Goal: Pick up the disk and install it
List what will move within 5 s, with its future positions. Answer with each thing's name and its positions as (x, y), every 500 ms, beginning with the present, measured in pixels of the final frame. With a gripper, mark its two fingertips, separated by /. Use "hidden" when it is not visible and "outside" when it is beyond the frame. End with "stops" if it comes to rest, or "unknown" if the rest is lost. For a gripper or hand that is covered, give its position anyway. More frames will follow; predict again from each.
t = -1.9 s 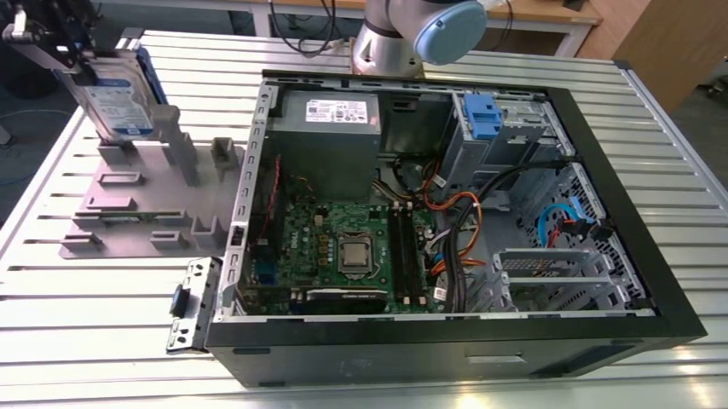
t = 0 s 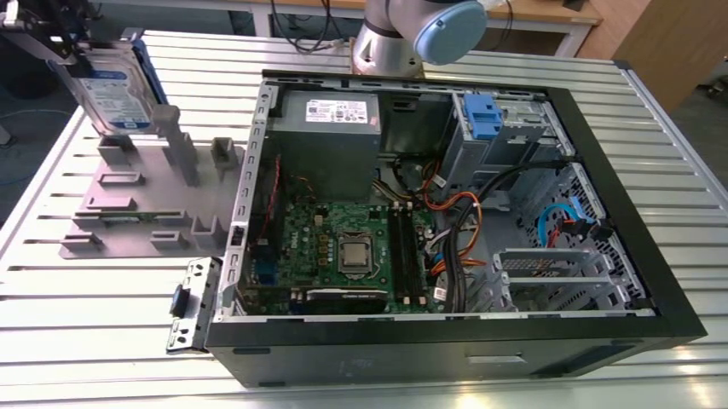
hard disk in blue caddy: (115, 87) (114, 86) (114, 84) (113, 82) (113, 80) (112, 78) (111, 76) (110, 74) stops
gripper: (92, 62)/(84, 76) (91, 60)/(83, 74) (89, 57)/(82, 71) (88, 55)/(80, 69) (87, 53)/(79, 66) (85, 49)/(77, 63) (84, 47)/(76, 60) (83, 45)/(75, 59) stops

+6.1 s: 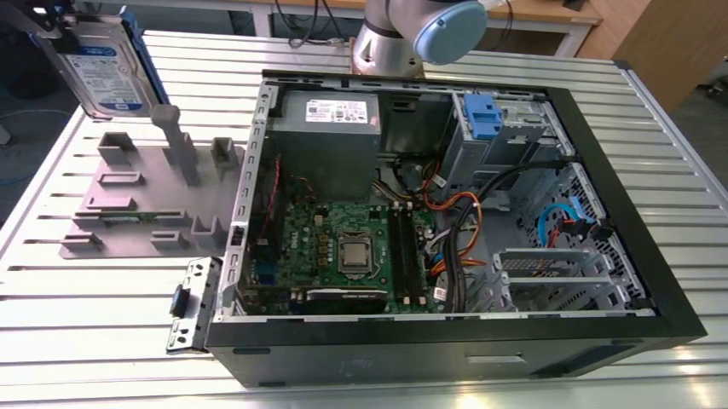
gripper: (79, 38)/(71, 52) (79, 37)/(70, 50) (78, 35)/(70, 49) (77, 34)/(69, 48) (77, 33)/(68, 46) (76, 31)/(68, 45) (76, 30)/(67, 44) (75, 29)/(67, 43) stops

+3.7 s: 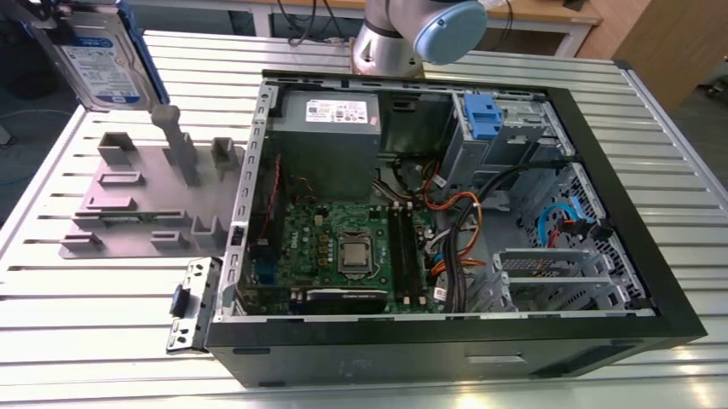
gripper: (75, 29)/(67, 43) (75, 27)/(66, 41) (74, 26)/(65, 40) (73, 24)/(64, 38) (72, 22)/(63, 36) (71, 20)/(62, 34) (70, 18)/(61, 32) (69, 16)/(60, 31) stops

